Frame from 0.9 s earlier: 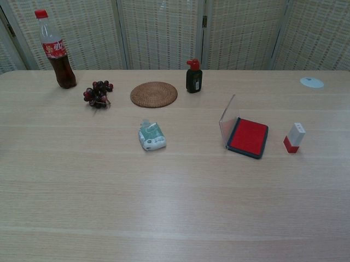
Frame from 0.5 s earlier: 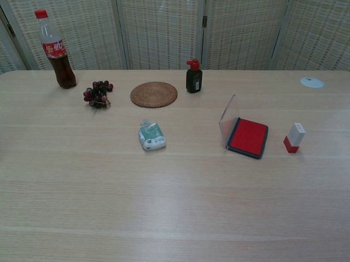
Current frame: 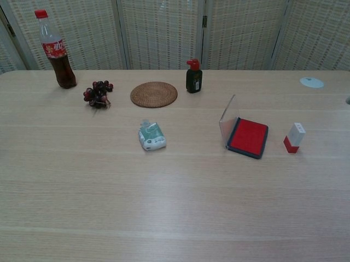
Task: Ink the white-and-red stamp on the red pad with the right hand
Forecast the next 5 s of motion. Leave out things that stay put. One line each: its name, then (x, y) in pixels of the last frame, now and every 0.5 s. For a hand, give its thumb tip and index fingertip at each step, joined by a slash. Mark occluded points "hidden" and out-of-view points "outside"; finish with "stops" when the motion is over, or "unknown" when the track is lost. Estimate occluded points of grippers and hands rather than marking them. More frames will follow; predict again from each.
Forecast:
white-and-red stamp: (294, 138) (294, 138) (294, 138) (294, 138) (294, 138) (294, 138) (292, 135) (278, 119) (259, 123) (256, 125) (262, 116)
right robot hand: (349, 129)/(347, 102) (345, 121)/(325, 98) (327, 129)/(311, 108) (315, 136)/(301, 116) (307, 138)/(294, 120) (301, 136)/(293, 124) (298, 132)/(290, 122) (284, 117)/(277, 108) (262, 120)/(257, 111) (258, 124)/(253, 115) (266, 115)/(261, 106)

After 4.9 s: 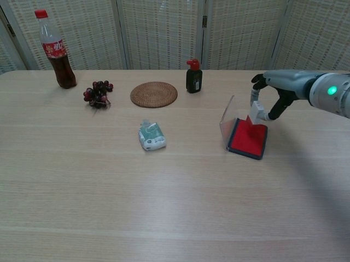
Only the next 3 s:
white-and-red stamp: (254, 116) (294, 117) (306, 134) (304, 138) stops
right robot hand: (258, 115)/(253, 106) (299, 116)/(292, 106) (311, 133)/(304, 123) (310, 137)/(302, 127) (311, 141)/(298, 120) (322, 133)/(298, 90) (334, 120)/(305, 67)

